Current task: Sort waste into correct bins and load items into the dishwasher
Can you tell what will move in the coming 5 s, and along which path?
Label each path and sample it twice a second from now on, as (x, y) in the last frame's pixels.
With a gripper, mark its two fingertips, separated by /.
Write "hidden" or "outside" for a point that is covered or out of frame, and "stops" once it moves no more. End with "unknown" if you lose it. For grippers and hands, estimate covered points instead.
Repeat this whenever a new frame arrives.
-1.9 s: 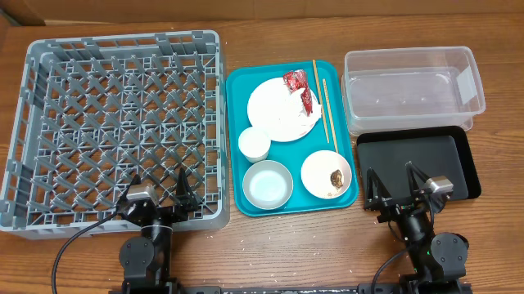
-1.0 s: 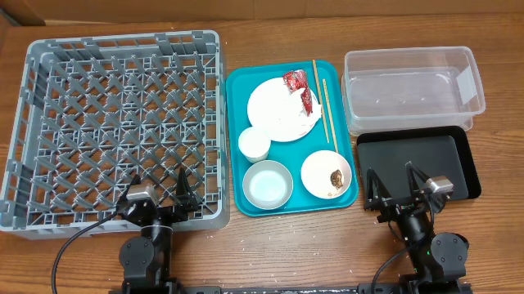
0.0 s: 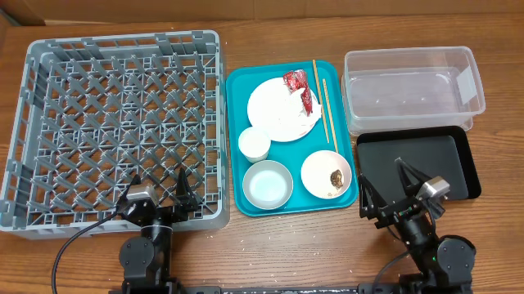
red wrapper: (300, 88) (300, 88) (300, 88) (300, 88) (296, 88) (290, 89) (290, 93) (340, 29) hidden hidden hidden
crumpled white napkin: (295, 111) (295, 111) (295, 111) (295, 111) (293, 111) (292, 111) hidden (324, 22) (387, 33) (383, 69) (383, 77)
robot's right gripper: (360, 175)/(396, 160) (356, 138)/(393, 124) (297, 91)/(333, 82) (277, 97)/(310, 91) (277, 106)/(308, 97) (279, 112)/(306, 104) (293, 114)/(294, 114) (314, 65)/(314, 65) (397, 57)/(397, 57) (389, 71)/(402, 82) (386, 68)/(405, 81)

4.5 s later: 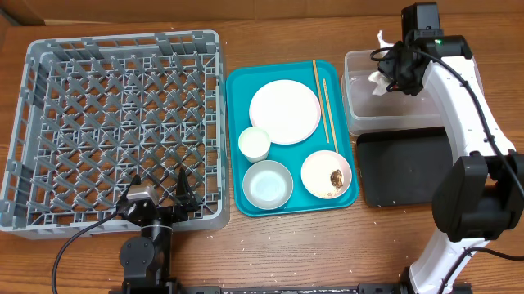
crumpled white napkin: (383, 69) (383, 77) (382, 86) (382, 91) stops
pale pink bowl: (326, 174) (326, 174) (326, 174) (326, 174) (327, 174) (330, 176) (331, 177) (364, 156) (394, 150) (403, 149) (408, 148)
brown food scrap: (337, 178) (337, 178) (337, 178) (337, 178) (337, 178) (340, 179) (339, 178) hidden (407, 159) (413, 163) (421, 169)
white rice: (324, 179) (324, 179) (324, 179) (324, 179) (325, 179) (328, 181) (329, 181) (364, 160) (399, 162) (406, 168) (407, 173)
robot's right gripper: (389, 71)/(402, 82) (386, 68)/(405, 81) (331, 113)/(355, 119) (303, 154)/(319, 155) (301, 166)/(311, 165) (307, 173)/(310, 173) (310, 177)/(310, 177) (332, 151)/(332, 151) (380, 141)/(380, 141) (396, 146)/(396, 146) (420, 139)/(420, 139)

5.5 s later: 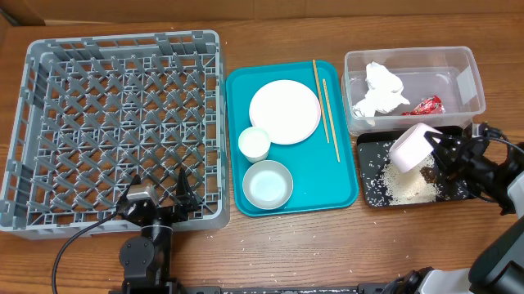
pale pink bowl: (413, 148) (416, 149) (423, 149) (401, 151) (357, 163) (330, 178) (328, 178) stops
robot's left gripper: (140, 177)/(181, 170) (140, 177)/(181, 170) (140, 177)/(181, 170) (140, 177)/(181, 170) (140, 177)/(181, 170) (140, 177)/(181, 170) (140, 177)/(181, 170) (140, 177)/(181, 170) (140, 177)/(181, 170) (150, 175)/(190, 172) (148, 174)/(191, 174)
robot's right gripper: (423, 135)/(423, 135) (425, 133)/(425, 133) (421, 141)/(421, 141) (408, 136)/(408, 136) (332, 159)/(332, 159) (307, 179)/(307, 179) (288, 161)/(305, 162) (275, 145)/(296, 146) (275, 155)/(299, 156) stops

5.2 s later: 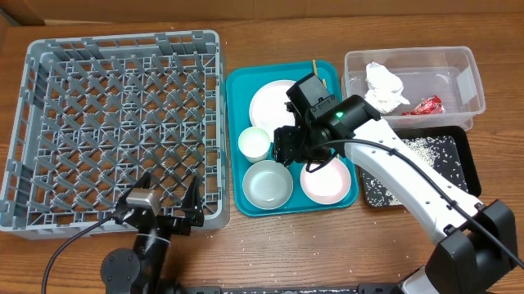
white cup: (255, 145) (255, 145) (255, 145) (263, 140) (280, 114) (259, 124) (244, 131) (242, 135) (243, 135) (227, 147) (205, 164)
robot's left gripper: (150, 174)/(194, 177) (150, 166)/(196, 173) (154, 148)/(198, 148) (174, 153)/(212, 148) (235, 147)/(246, 147) (245, 139)/(243, 135) (245, 141)/(243, 136) (245, 141)/(244, 137) (244, 140)/(243, 137) (231, 131)/(235, 128) (174, 165)/(198, 162)
robot's right gripper: (274, 155)/(299, 156) (269, 147)/(293, 147) (266, 143)/(283, 145) (278, 150)/(278, 150) (297, 114)/(298, 114) (271, 134)/(271, 134) (252, 133)/(252, 133) (252, 140)/(252, 140) (251, 143)/(253, 144) (264, 138)/(277, 143) (288, 142)/(308, 147)

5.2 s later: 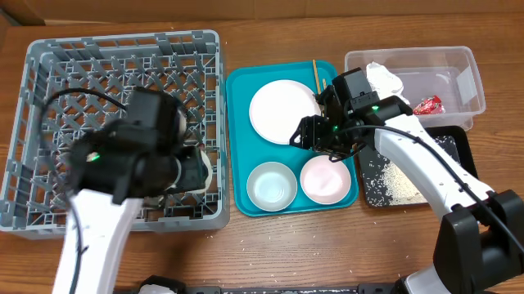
white cup: (195, 171) (197, 197) (196, 198) (198, 196) hidden hidden (198, 196) stops
light grey bowl: (272, 186) (272, 186) (272, 186) (272, 186) (272, 186) (272, 186) (272, 186) (275, 186) (280, 181) (275, 170) hidden
robot's left gripper: (177, 178)/(200, 174) (189, 201)/(209, 197) (177, 201)/(218, 191) (194, 158)/(235, 153) (260, 159)/(296, 162) (258, 157)/(292, 166) (252, 158)/(272, 169) (263, 171)/(266, 173) (262, 175)/(262, 175) (232, 120)/(232, 120) (155, 69)/(155, 69)
robot's right gripper: (292, 143)/(313, 148) (301, 143)/(322, 149) (303, 147)/(325, 152) (335, 139)/(360, 143) (391, 154)/(419, 166) (391, 154)/(421, 167) (391, 153)/(421, 166) (390, 153)/(422, 166) (385, 150)/(427, 168) stops

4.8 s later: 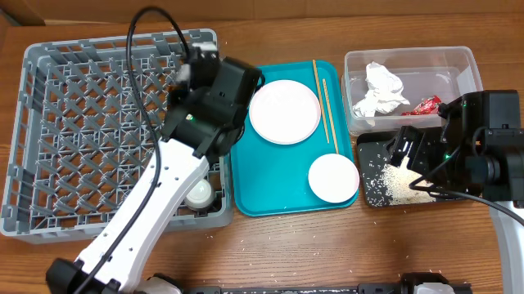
pale pink bowl: (333, 178) (333, 178) (333, 178) (333, 178) (333, 178) (333, 178) (333, 178) (331, 177) (326, 177) (314, 176) (309, 176)
light grey bowl: hidden (164, 60) (169, 63) (179, 69) (192, 79) (197, 81) stops
robot's left gripper: (176, 86)/(176, 86) (153, 66)/(153, 66) (159, 64)/(159, 64) (170, 66)/(173, 67) (188, 64)/(204, 69) (222, 38)/(244, 49) (286, 122)/(312, 129) (314, 169)/(338, 172) (307, 177)/(330, 179) (289, 159)/(316, 161) (284, 164)/(302, 169)

